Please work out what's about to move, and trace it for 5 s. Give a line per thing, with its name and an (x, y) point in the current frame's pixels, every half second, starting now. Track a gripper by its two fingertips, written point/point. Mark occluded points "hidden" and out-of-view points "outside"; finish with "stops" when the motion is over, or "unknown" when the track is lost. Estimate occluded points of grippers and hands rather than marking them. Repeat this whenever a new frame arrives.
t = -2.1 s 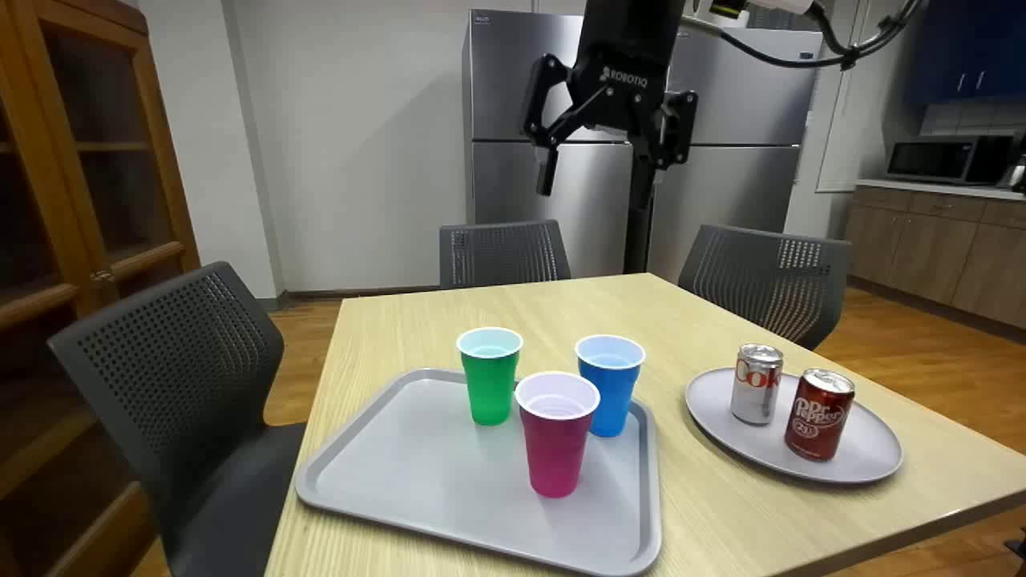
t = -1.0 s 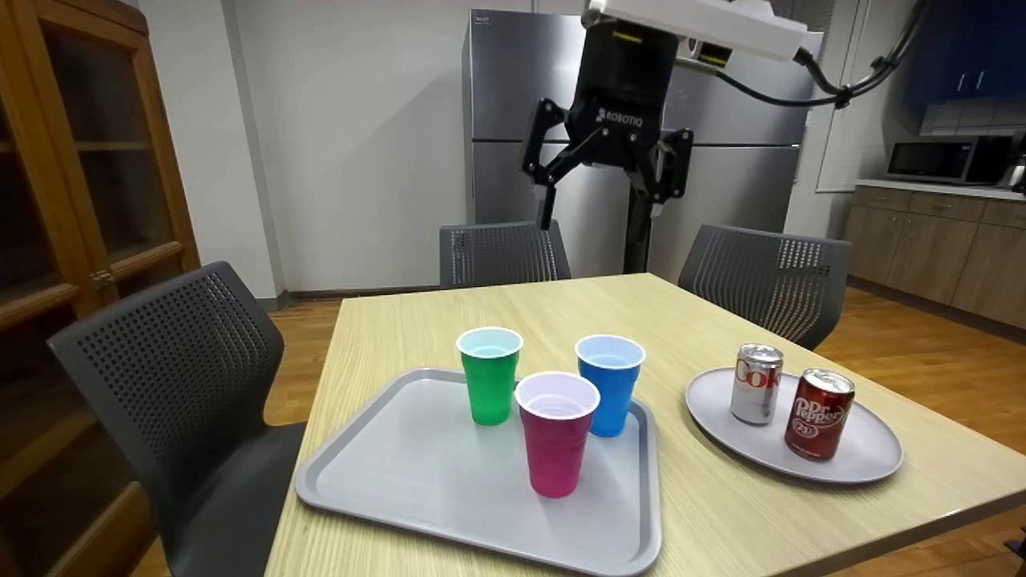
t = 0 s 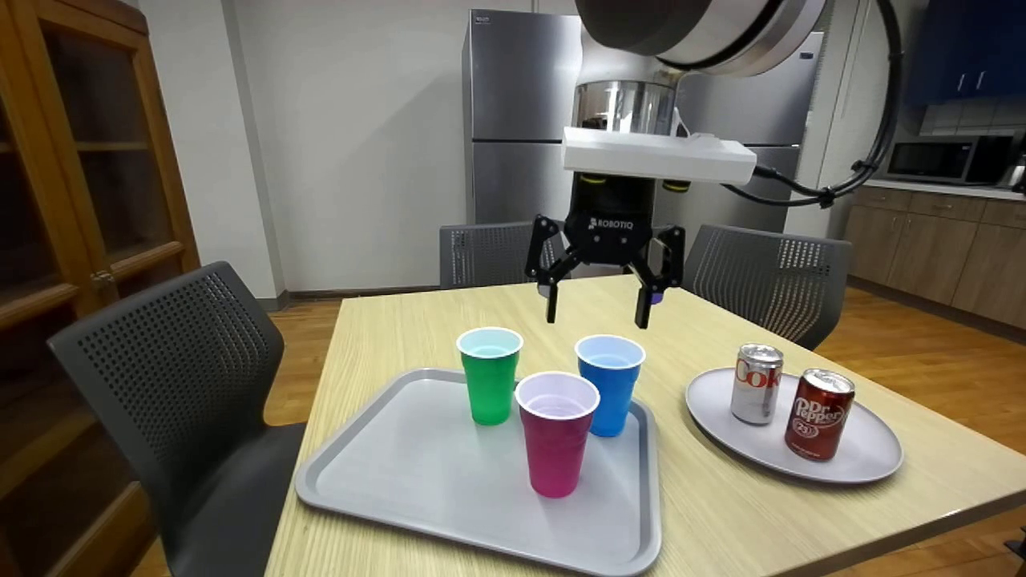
magenta plastic cup: (556, 433) (556, 433) (556, 433) (556, 433) (556, 433) (556, 433) (540, 425) (519, 414) (499, 404) (411, 399) (371, 420)
gripper: (636, 324)/(554, 321) (651, 343)/(569, 343) (651, 365)/(571, 366) (639, 388)/(560, 388) (635, 406)/(558, 406) (616, 414)/(565, 414) (591, 416)/(586, 416) (585, 412)/(581, 412) (540, 387)/(537, 387) (463, 374)/(459, 373) (409, 387)/(404, 387)

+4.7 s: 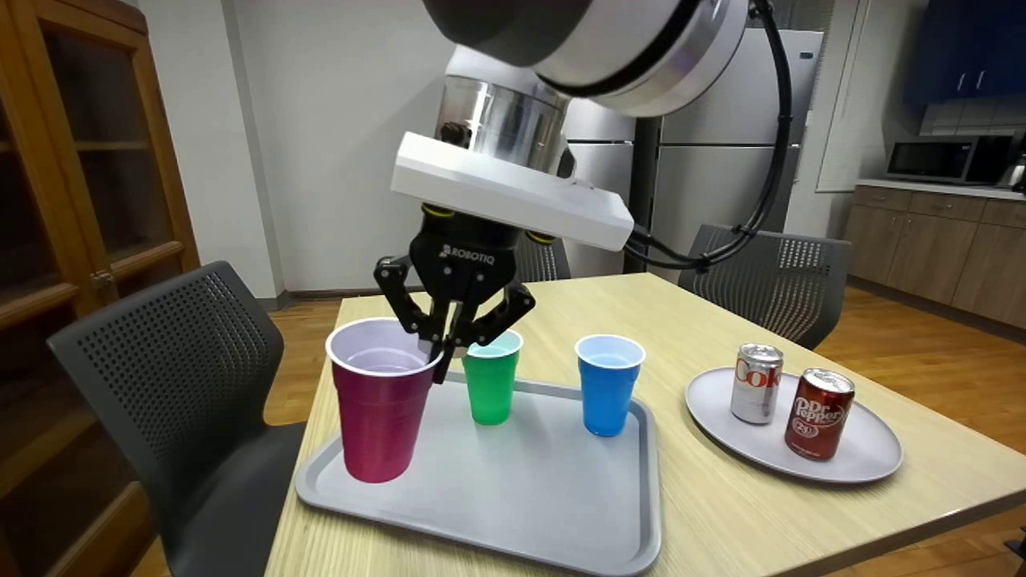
magenta plastic cup: (382, 397) (365, 431) (348, 465) (334, 497) (333, 516) (337, 525) (337, 532) (340, 537) (344, 541) stops
gripper: (438, 377)/(433, 377) (403, 398)/(398, 397) (406, 438)/(400, 438) (397, 455)/(392, 456) (390, 470)/(386, 471) (395, 480)/(390, 482) (395, 492)/(390, 494) (396, 496)/(392, 498) (407, 497)/(388, 504) (429, 475)/(354, 502) (428, 431)/(331, 459)

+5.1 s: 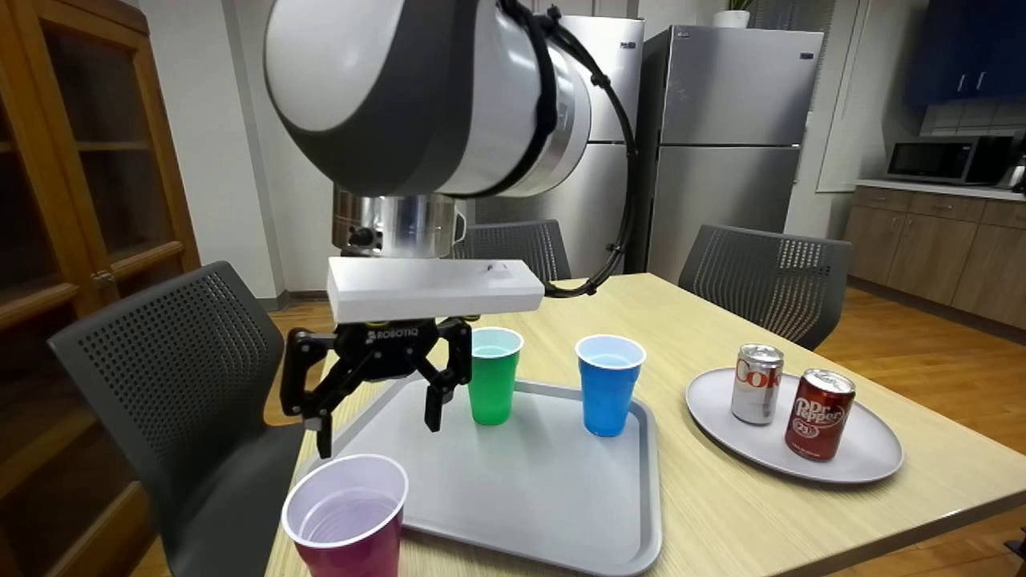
gripper: (427, 426)/(330, 453) (439, 388)/(347, 407) (454, 365)/(364, 380) (455, 366)/(365, 382) (488, 352)/(413, 367) (509, 326)/(446, 343) (527, 312)/(469, 327) (551, 304)/(497, 316) (546, 314)/(494, 325) (537, 330)/(486, 341) (534, 335)/(484, 347)

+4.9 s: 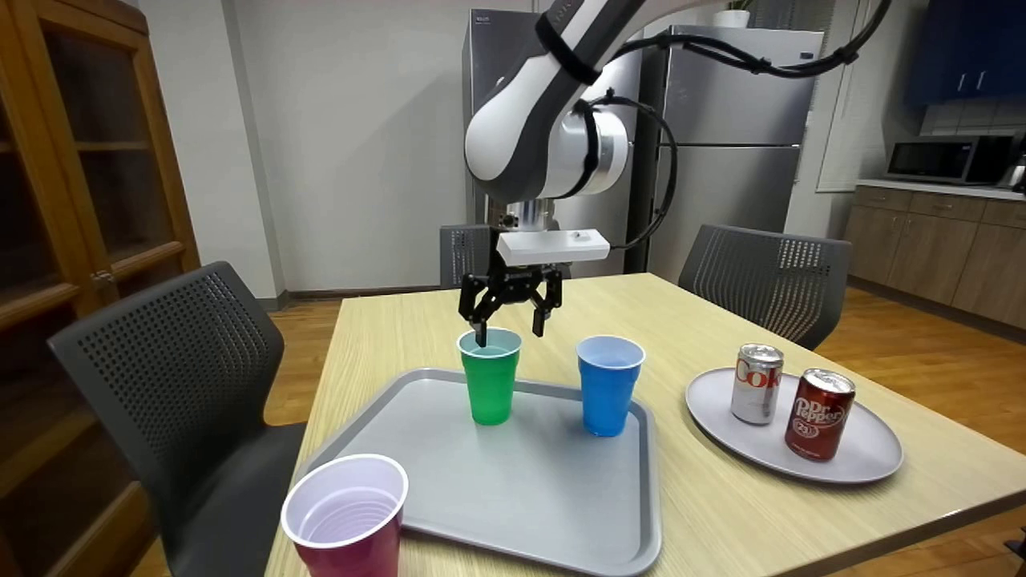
green plastic cup: (489, 375) (486, 374) (483, 373) (476, 368) (472, 351) (484, 335) (499, 334) (514, 334) (521, 335) stops
gripper: (535, 335)/(484, 347) (523, 341)/(493, 348) (508, 347)/(505, 347) (502, 344)/(499, 344) (492, 325)/(490, 325) (515, 308)/(512, 309) (541, 304)/(539, 305) (547, 312)/(544, 312) (545, 316)/(542, 316) (548, 317)/(537, 318) (558, 299)/(519, 300)

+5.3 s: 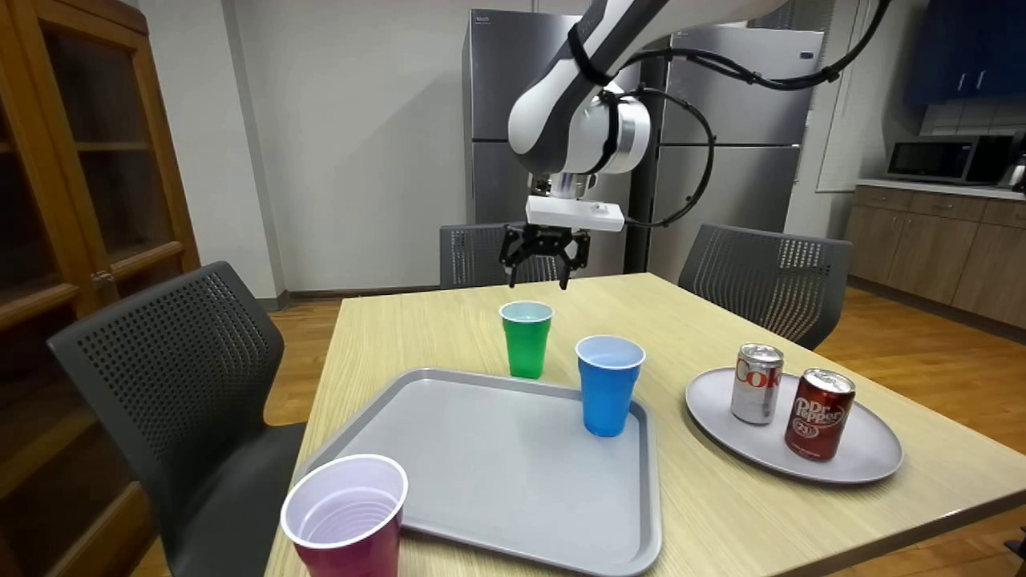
gripper: (561, 288)/(514, 288) (561, 281)/(512, 281) (568, 282)/(517, 283) (571, 288)/(517, 290) (584, 298)/(529, 303) (596, 316)/(540, 323) (604, 336)/(548, 345) (607, 349)/(550, 359) (608, 354)/(551, 364) (602, 361)/(556, 370) (583, 369)/(570, 371)

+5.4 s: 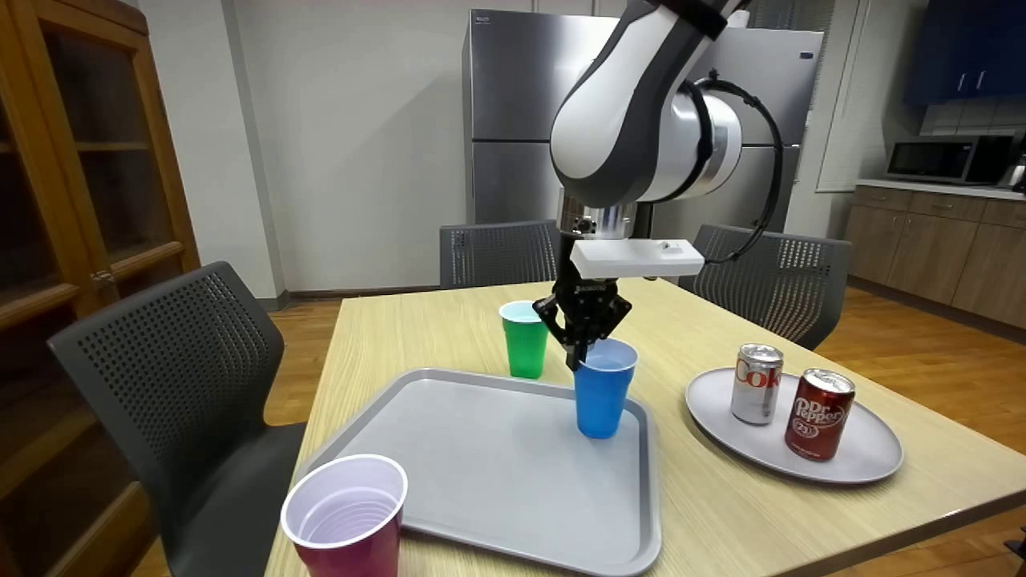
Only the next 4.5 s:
blue plastic cup: (603, 388) (593, 379) (595, 362) (605, 345) (617, 333) (621, 341) (621, 346) stops
gripper: (577, 368)/(574, 368) (571, 357)/(568, 357) (574, 337)/(571, 338) (588, 316)/(585, 316) (599, 312)/(596, 312) (603, 320)/(601, 321) (606, 323)/(600, 325) (620, 315)/(585, 321) (625, 302)/(575, 311) (624, 282)/(573, 290)

